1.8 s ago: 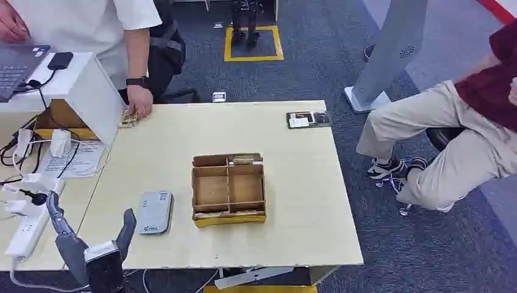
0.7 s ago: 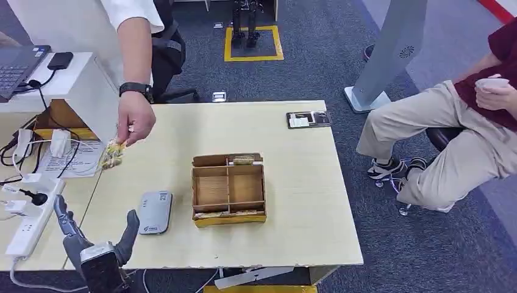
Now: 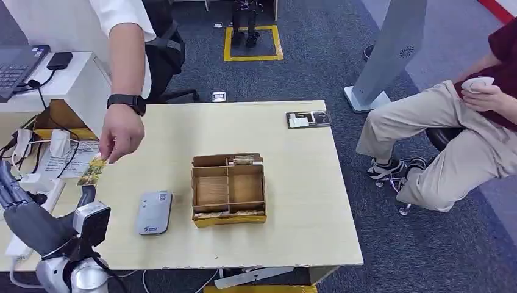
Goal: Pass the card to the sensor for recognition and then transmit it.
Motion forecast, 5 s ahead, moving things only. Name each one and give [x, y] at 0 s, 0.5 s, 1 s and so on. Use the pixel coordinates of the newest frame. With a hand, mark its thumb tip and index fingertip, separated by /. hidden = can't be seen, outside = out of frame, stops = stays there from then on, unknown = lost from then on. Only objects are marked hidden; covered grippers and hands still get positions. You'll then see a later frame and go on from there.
yellow printed card: [93, 170] [73, 163] [59, 162] [58, 161] [57, 161] [56, 164] [68, 169] [91, 176] [106, 184] [119, 193] [130, 201]
white handheld controller: [478, 84] [478, 83] [477, 83] [481, 92] [481, 100] [474, 110] [470, 116] [468, 119] [464, 124] [460, 128] [457, 131]
robot hand: [89, 186]/[3, 162] [68, 182]/[34, 168] [50, 177]/[48, 172] [48, 175]/[45, 171] [46, 174]/[43, 170] [44, 178]/[42, 174] [57, 180]/[55, 176] [80, 187]/[80, 182] [96, 194]/[96, 189] [109, 201]/[109, 196] [122, 208]/[122, 203]
standing person's right-side hand with watch: [103, 158]/[110, 162] [79, 149]/[85, 154] [63, 146]/[69, 149] [122, 131]/[135, 136] [155, 117]/[175, 124] [151, 108]/[177, 117] stops
seated person's hand: [473, 86]/[462, 91] [472, 85]/[461, 90] [471, 84]/[460, 90] [475, 94]/[465, 101] [475, 104]/[467, 111] [469, 113]/[462, 119] [464, 118]/[459, 123] [461, 122]/[456, 128] [458, 126]/[453, 132] [455, 131]/[452, 137] [452, 134]/[450, 140]

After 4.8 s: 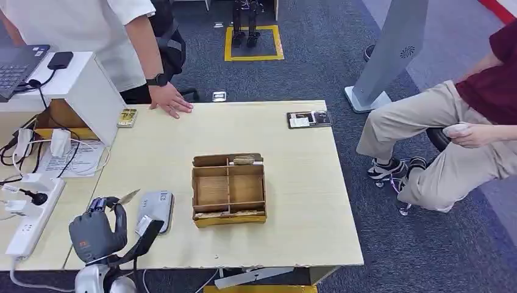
yellow printed card: [126, 198] [137, 205] [146, 211] [147, 210] [148, 210] [135, 206] [122, 203] [98, 199] [89, 189] [82, 171] [105, 146]
white handheld controller: [458, 131] [456, 132] [455, 133] [454, 133] [455, 131] [463, 125] [470, 118] [464, 105] [457, 90] [460, 85] [473, 82]
robot hand: [117, 206]/[117, 201] [129, 212]/[129, 207] [139, 218]/[140, 213] [144, 220]/[146, 214] [145, 221]/[146, 215] [128, 216]/[129, 211] [112, 212]/[112, 207] [87, 210]/[86, 206] [78, 202]/[76, 197] [76, 183]/[67, 176] [84, 169]/[45, 158]
standing person's right-side hand with watch: [151, 108]/[179, 118] [151, 108]/[179, 118] [151, 108]/[179, 118] [151, 108]/[179, 118] [151, 108]/[177, 118] [148, 107]/[169, 118] [146, 105]/[161, 117] [101, 126]/[121, 143] [88, 162]/[102, 176] [90, 163]/[96, 172] [110, 139]/[116, 144]
seated person's hand: [453, 134]/[451, 140] [451, 134]/[450, 141] [450, 135]/[449, 142] [449, 135]/[449, 142] [451, 134]/[450, 140] [458, 128]/[453, 133] [464, 121]/[456, 126] [458, 107]/[451, 113] [451, 93]/[444, 99] [454, 87]/[446, 93] [467, 83]/[458, 89]

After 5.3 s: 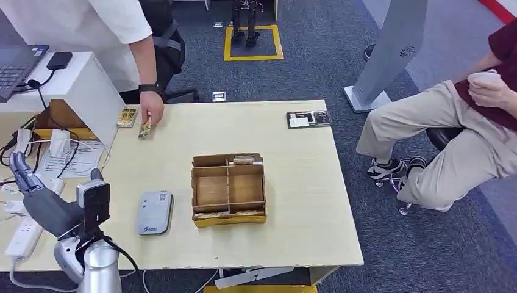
yellow printed card: [145, 127] [141, 123] [141, 123] [141, 123] [138, 123] [130, 121] hidden hidden [127, 117] stops
white handheld controller: [484, 79] [506, 75] [512, 66] [506, 68] [493, 74] [484, 78] stops
robot hand: [95, 170]/[19, 154] [127, 171]/[59, 145] [169, 200]/[108, 167] [204, 225]/[164, 173] [220, 234]/[196, 185] [227, 237]/[216, 190] [227, 236]/[222, 191] [222, 232]/[222, 187] [215, 225]/[221, 181] [212, 220]/[219, 197] [211, 217]/[218, 210]
standing person's right-side hand with watch: [145, 122]/[152, 125] [143, 117]/[148, 122] [117, 120]/[124, 130] [116, 118]/[124, 128] [125, 119]/[133, 131] [121, 118]/[131, 131] [115, 118]/[124, 128] [117, 118]/[127, 126] [120, 118]/[134, 125] stops
seated person's hand: [478, 79]/[469, 86] [500, 74]/[492, 84] [507, 63]/[498, 74] [500, 64]/[490, 73] [487, 66]/[479, 74] [479, 67]/[471, 75] stops

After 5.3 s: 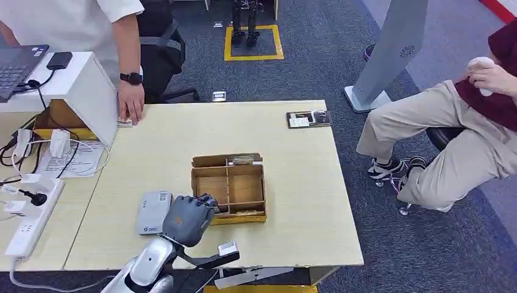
yellow printed card: [209, 215] [205, 209] [163, 184] [129, 164] [121, 155] [131, 139] [140, 123] [142, 119] [143, 119] [143, 118] [136, 118]
white handheld controller: [482, 74] [491, 65] [479, 63] [460, 66] [453, 68] [478, 67] [502, 66] [509, 70] [512, 75] [515, 81] hidden
robot hand: [210, 217]/[217, 210] [211, 209]/[216, 204] [158, 185]/[162, 179] [119, 166]/[121, 159] [116, 158]/[111, 150] [124, 159]/[90, 144] [132, 161]/[70, 137] [119, 167]/[47, 154] [100, 174]/[23, 176] [82, 180]/[0, 197] [92, 183]/[5, 186]
standing person's right-side hand with watch: [123, 119]/[135, 125] [123, 118]/[136, 123] [129, 109]/[146, 120] [130, 123]/[142, 135] [129, 146]/[132, 155] [136, 132]/[140, 138] [143, 117]/[148, 122] [140, 112]/[145, 118] [133, 110]/[139, 116] [127, 108]/[133, 115] [131, 117]/[137, 128]
seated person's hand: [478, 65]/[469, 72] [488, 57]/[477, 66] [476, 57]/[465, 65] [459, 63]/[448, 69] [453, 67]/[442, 74] [475, 66]/[465, 73] [498, 65]/[488, 73] [506, 68]/[497, 76] [510, 72]/[503, 81] [515, 75]/[509, 85] [514, 73]/[508, 84]

